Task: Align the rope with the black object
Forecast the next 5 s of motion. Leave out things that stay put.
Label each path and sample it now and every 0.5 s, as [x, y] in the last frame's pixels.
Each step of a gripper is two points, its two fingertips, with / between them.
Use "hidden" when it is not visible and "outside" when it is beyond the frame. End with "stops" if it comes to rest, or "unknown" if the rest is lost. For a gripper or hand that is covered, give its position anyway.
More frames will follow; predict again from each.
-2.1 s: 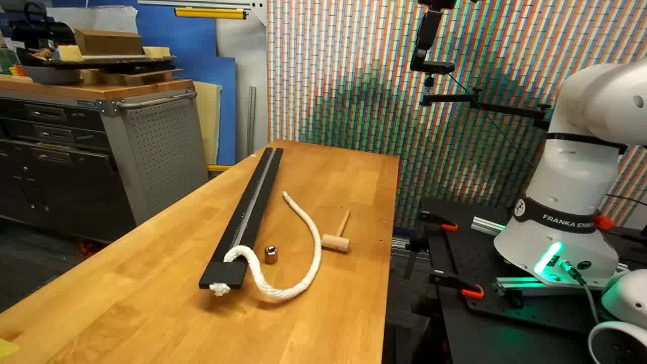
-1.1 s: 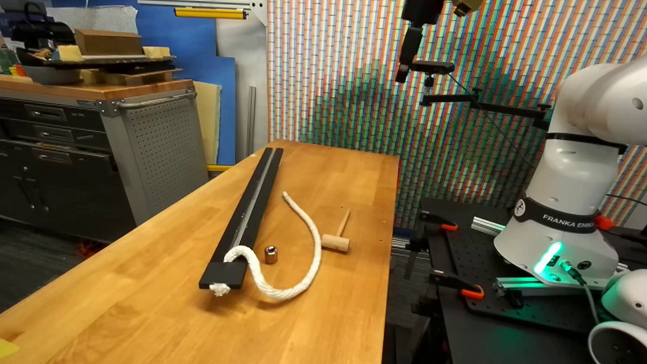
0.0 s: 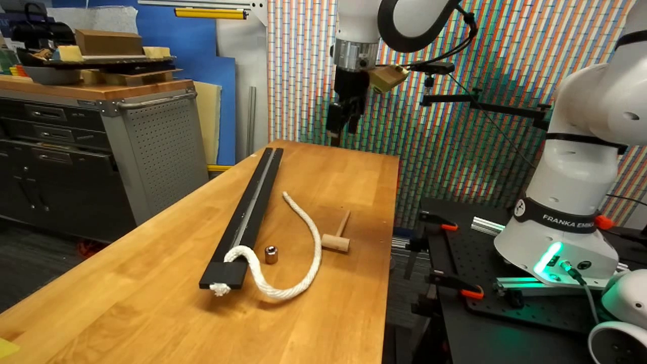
white rope: [282, 257] [282, 257] [282, 257] [282, 257] [282, 257] [283, 258] [284, 257] [282, 252] [278, 240] [272, 224] [267, 214]
gripper: [351, 133]/[336, 145] [334, 158]/[317, 171] [319, 174]/[297, 188] [306, 186]/[284, 199] [303, 195]/[280, 207] [305, 199]/[282, 210] [298, 206]/[289, 210] [292, 204]/[289, 205] [285, 182]/[282, 183] [280, 154]/[276, 155] [284, 137]/[281, 138]

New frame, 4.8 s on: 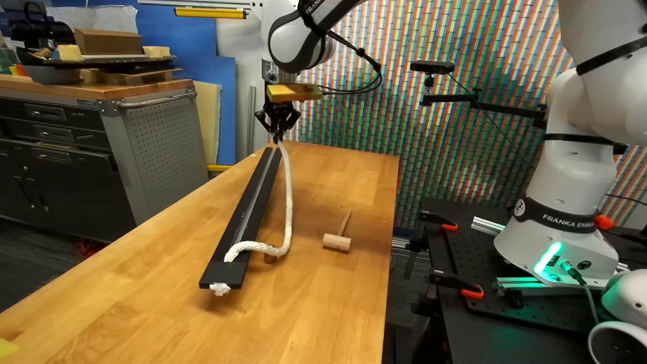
white rope: [268, 217] [266, 210] [265, 208] [265, 208] [263, 209] [260, 209] [257, 209] [254, 208] stops
gripper: [280, 142]/[277, 143] [288, 135]/[285, 135] [287, 132]/[284, 132] [288, 136]/[285, 136] [287, 145]/[284, 145] [282, 137]/[279, 138] [281, 143]/[278, 144] [282, 150]/[279, 150] [278, 151]/[276, 152] [272, 151]/[270, 151] [272, 153]/[270, 153]

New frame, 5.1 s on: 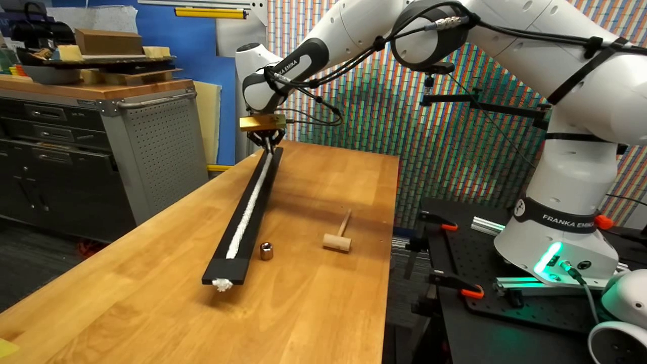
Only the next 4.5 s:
gripper: [273, 153]/[270, 153] [275, 153]/[272, 153] [281, 152]/[269, 154] [285, 150]/[262, 153] [284, 150]/[263, 153] [281, 141]/[257, 144] [268, 115]/[243, 120] [266, 100]/[244, 107] [291, 99]/[278, 107] [331, 84]/[326, 91]

